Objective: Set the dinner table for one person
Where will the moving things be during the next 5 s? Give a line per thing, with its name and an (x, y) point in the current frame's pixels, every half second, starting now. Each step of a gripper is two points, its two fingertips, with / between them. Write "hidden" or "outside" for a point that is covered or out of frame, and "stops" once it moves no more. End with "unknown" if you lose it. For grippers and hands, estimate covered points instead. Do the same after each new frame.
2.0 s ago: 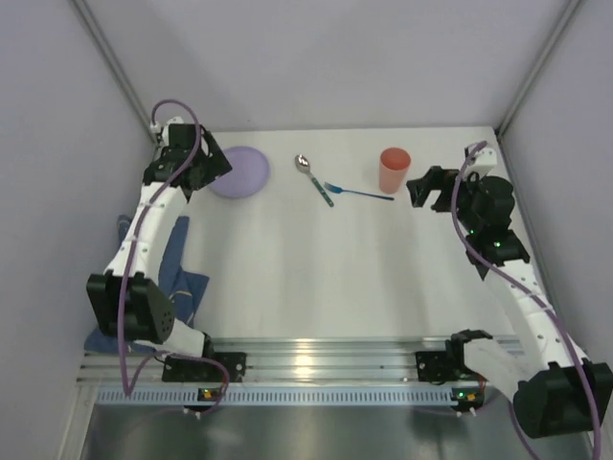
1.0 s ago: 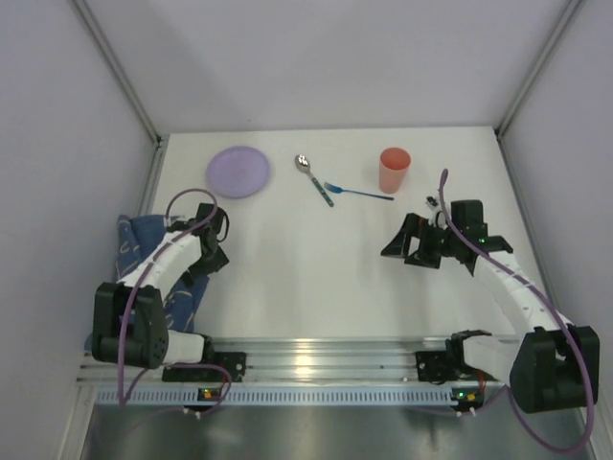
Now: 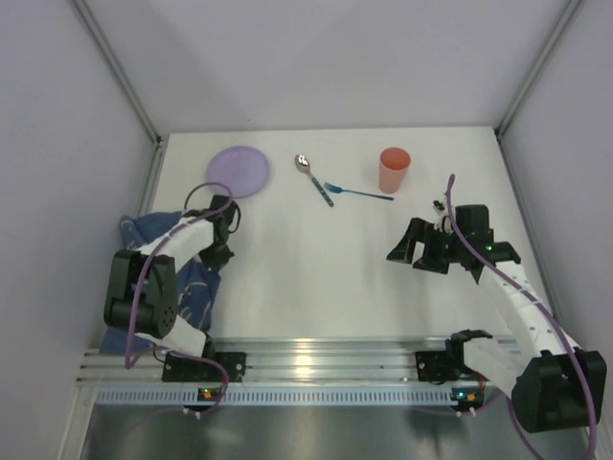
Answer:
blue cloth placemat: (162, 283) (350, 262) (369, 264) (374, 264) (368, 269) (363, 274) (359, 274) (356, 274) (349, 270) (334, 261) (327, 276)
robot's left gripper: (217, 270)/(217, 270) (320, 254)/(354, 260) (290, 266)/(323, 265) (330, 278)/(349, 279) (338, 279)/(338, 279) (328, 284)/(328, 284) (324, 281)/(324, 281) (321, 279)/(321, 279) (313, 270)/(313, 270) (256, 258)/(256, 258) (234, 292)/(250, 284)
robot's right gripper: (389, 256)/(413, 264) (395, 251)/(422, 261) (396, 227)/(424, 238) (400, 218)/(427, 229) (402, 227)/(426, 240) (377, 234)/(396, 245) (397, 239)/(419, 250) (395, 248)/(411, 255) (397, 261)/(397, 261) (447, 262)/(447, 262) (432, 269)/(438, 275)

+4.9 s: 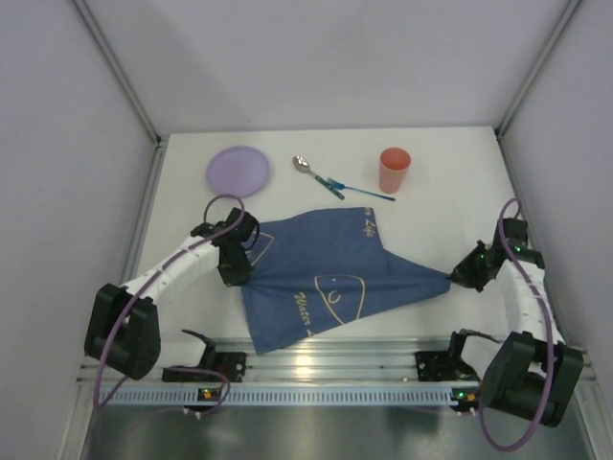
blue cloth placemat: (328, 275) (324, 281) (324, 281) (321, 283) (313, 268) stops
robot's left gripper: (242, 284)/(242, 284) (233, 262)/(264, 249) (254, 252)/(263, 250) (256, 252)/(261, 250) (260, 252)/(262, 251) (260, 252)/(261, 251) (254, 251)/(255, 251) (254, 251)/(254, 251) (252, 252)/(252, 252) (252, 252)/(252, 252) (269, 247)/(291, 246)
robot's right gripper: (448, 278)/(448, 278) (406, 245)/(430, 263) (383, 235)/(406, 249) (375, 265)/(375, 265) (367, 211)/(367, 211) (342, 282)/(374, 267) (393, 237)/(423, 244) (373, 253)/(392, 258) (388, 245)/(405, 251) (375, 256)/(393, 258) (387, 240)/(418, 247)

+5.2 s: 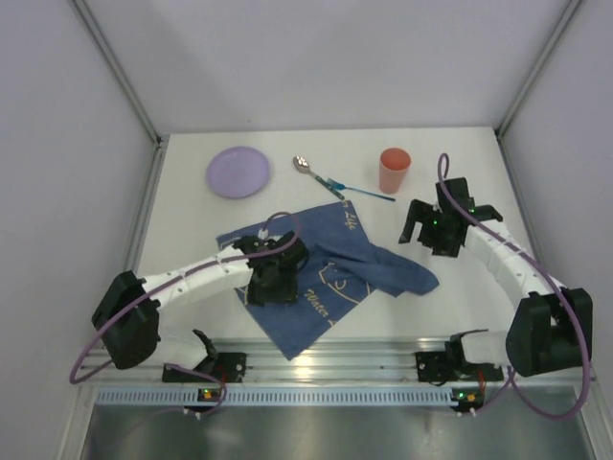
blue cloth placemat: (312, 270) (313, 270) (314, 270) (318, 243) (326, 175) (321, 231) (323, 271) (325, 271) (333, 272) stops
robot's left gripper: (265, 305)/(290, 304) (275, 344)/(301, 341) (293, 346)/(295, 346) (303, 281)/(303, 281) (243, 127)/(244, 127) (222, 278)/(234, 273) (225, 267)/(256, 250) (254, 255)/(283, 244) (257, 199)/(284, 186) (204, 209)/(225, 190) (228, 182)/(228, 182)
robot's right gripper: (401, 240)/(432, 251) (411, 259)/(441, 272) (422, 276)/(431, 280) (418, 253)/(418, 253) (427, 101)/(427, 101) (417, 260)/(418, 260) (410, 246)/(428, 261) (377, 255)/(377, 255) (392, 255)/(392, 255) (409, 227)/(420, 232) (402, 185)/(424, 197)

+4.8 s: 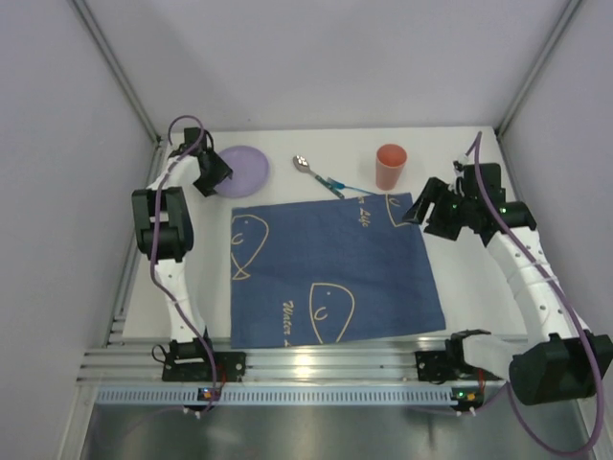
purple plate: (238, 172) (253, 178) (292, 210) (305, 276) stops
salmon pink cup: (390, 167) (390, 167) (392, 162) (397, 162) (397, 201) (397, 214) stops
green-handled spoon: (318, 177) (318, 177) (318, 177) (318, 177) (318, 177) (318, 177) (318, 177) (317, 178) (288, 178) (257, 172) (299, 219)
robot's left gripper: (216, 194)/(230, 180) (229, 193)/(229, 193) (274, 217)/(274, 217) (257, 280)/(283, 272) (269, 225)/(298, 216) (295, 182)/(321, 169) (307, 181)/(326, 167) (311, 178)/(316, 174) (282, 176)/(283, 176) (250, 163)/(250, 163) (289, 173)/(289, 173)
robot's right gripper: (404, 218)/(425, 229) (394, 161)/(415, 172) (400, 162)/(401, 162) (421, 152)/(421, 152) (413, 208)/(413, 208) (395, 213)/(424, 217) (416, 202)/(449, 211) (424, 213)/(457, 222) (424, 225)/(456, 235) (396, 190)/(427, 197) (364, 161)/(395, 169)

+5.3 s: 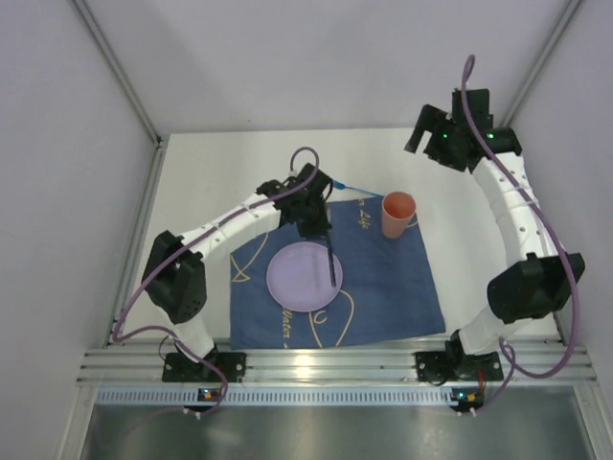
green-handled spoon: (329, 250) (365, 279) stops
robot's left gripper: (328, 237)/(328, 237) (361, 267)/(370, 265) (340, 209)/(357, 200) (345, 194)/(356, 184) (351, 192)/(360, 183) (350, 183)/(350, 183) (342, 173)/(342, 173) (365, 176)/(365, 176) (315, 174)/(315, 174) (291, 178)/(308, 162) (315, 193)/(329, 182)
robot's right gripper: (407, 147)/(439, 160) (446, 171)/(480, 187) (447, 182)/(480, 199) (446, 203)/(480, 220) (448, 207)/(481, 224) (448, 208)/(482, 224) (446, 212)/(480, 227) stops

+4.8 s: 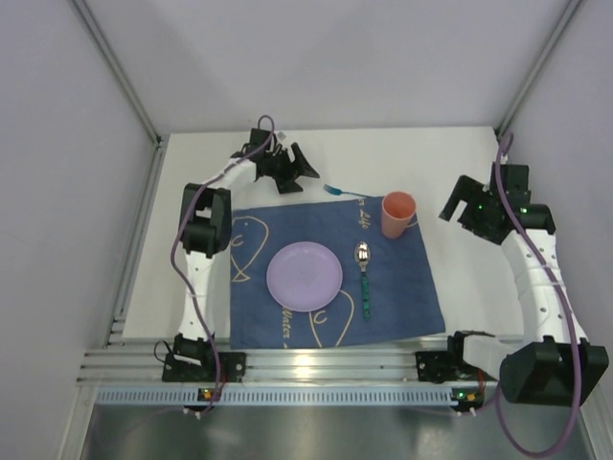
blue fork: (358, 194) (358, 194) (361, 193) (335, 171) (310, 165) (320, 213) (323, 220) (318, 209) (313, 198) (303, 187) (306, 189)
robot's left gripper: (303, 190)/(319, 177) (328, 193)/(341, 184) (331, 190)/(335, 188) (322, 180)/(322, 180) (278, 151)/(278, 151) (286, 190)/(286, 190) (280, 194)/(288, 193) (268, 206)/(282, 186) (274, 185)/(285, 168) (296, 174)/(300, 166) (301, 171)/(302, 170)
robot's right gripper: (443, 215)/(476, 231) (444, 216)/(478, 232) (446, 218)/(479, 235) (446, 219)/(479, 236) (418, 201)/(448, 212) (338, 215)/(357, 210) (322, 242)/(322, 242) (320, 235)/(320, 234) (309, 219)/(310, 219) (298, 212)/(298, 212) (291, 200)/(302, 207)

